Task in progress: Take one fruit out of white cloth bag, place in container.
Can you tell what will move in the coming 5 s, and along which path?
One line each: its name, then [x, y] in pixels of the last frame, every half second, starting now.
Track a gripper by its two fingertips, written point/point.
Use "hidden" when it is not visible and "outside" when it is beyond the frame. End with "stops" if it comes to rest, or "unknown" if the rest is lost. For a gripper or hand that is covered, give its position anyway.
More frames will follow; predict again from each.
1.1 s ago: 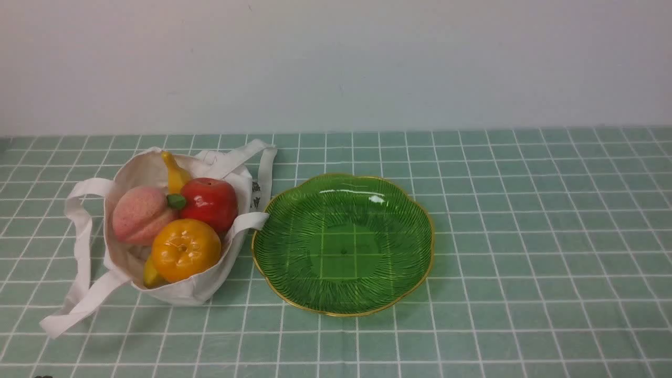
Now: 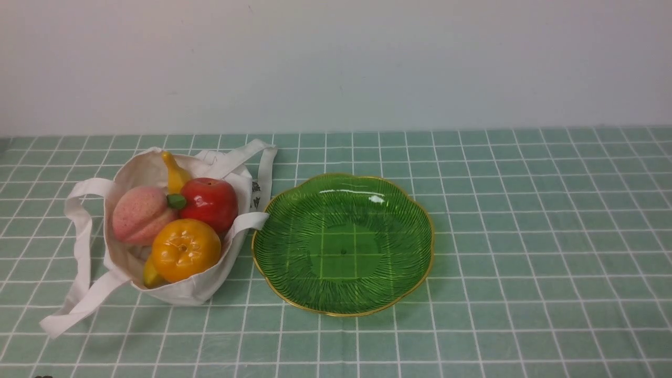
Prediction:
orange-yellow pear: [186, 250] [186, 250] [186, 250] [186, 250] [186, 250] [186, 250] [187, 252] [184, 236] [181, 189] [230, 218] [280, 247]
robot's left gripper: outside outside outside [69, 344]/[69, 344] [100, 315]/[100, 315] [165, 237]/[180, 240] [158, 225]/[216, 232] [168, 237]/[214, 244] [149, 147]/[203, 150] [278, 192]/[323, 192] [294, 212]/[340, 211]

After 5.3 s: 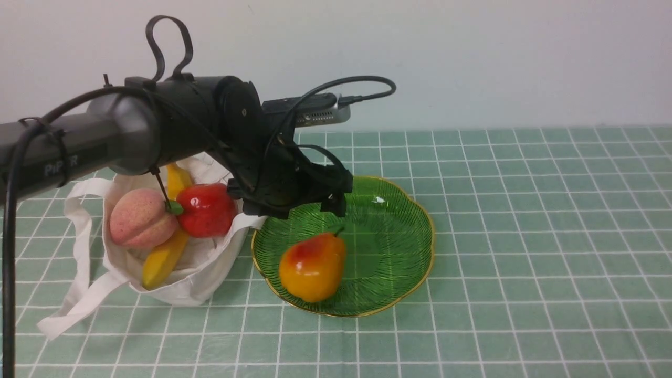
orange-yellow pear: [313, 267] [364, 260] [365, 264] [365, 268] [362, 260] [365, 266] stops
robot's left gripper: [294, 214]/[344, 212] [235, 124]/[239, 125] [81, 204]/[81, 204] [24, 328]/[24, 328] [27, 330]/[27, 330] [34, 339]/[34, 339] outside outside stops

